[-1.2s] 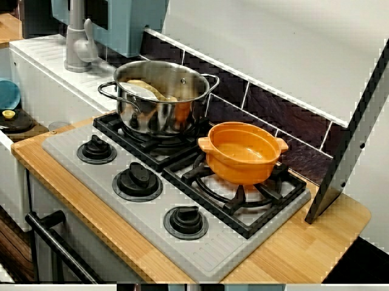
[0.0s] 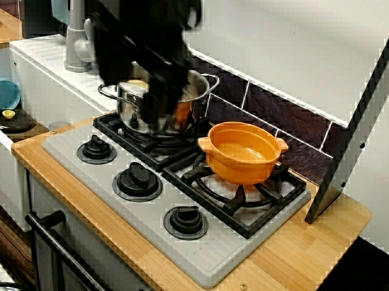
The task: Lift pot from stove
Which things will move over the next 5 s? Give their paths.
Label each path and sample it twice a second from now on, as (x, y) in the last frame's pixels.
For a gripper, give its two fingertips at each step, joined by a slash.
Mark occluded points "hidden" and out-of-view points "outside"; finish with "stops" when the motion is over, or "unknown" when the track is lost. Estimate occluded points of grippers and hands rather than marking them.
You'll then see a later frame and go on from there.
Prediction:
orange pot: (243, 153) (243, 153) (243, 153) (243, 153) (243, 153) (243, 153) (243, 153) (243, 153) (243, 153) (240, 152) (227, 150)
black robot gripper: (113, 81)/(152, 119) (167, 98)/(197, 136) (218, 104)/(239, 138) (264, 109)/(284, 139) (257, 125)/(273, 156) (250, 130)/(266, 161) (246, 138)/(262, 170) (240, 148)/(256, 181) (239, 155)/(253, 187) (238, 160)/(248, 185) (241, 170)/(242, 177)

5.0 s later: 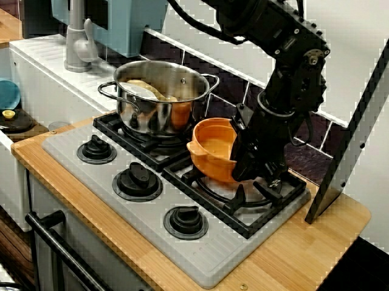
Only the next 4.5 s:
orange pot: (227, 150) (221, 127) (215, 93) (207, 82) (200, 70) (193, 58) (189, 53) (187, 51) stops
black robot gripper: (241, 170)/(242, 177) (238, 145)/(239, 152) (234, 109)/(236, 115) (227, 96)/(229, 103) (219, 84)/(222, 91) (212, 72)/(215, 79) (208, 67)/(212, 74) (207, 64)/(210, 71) stops

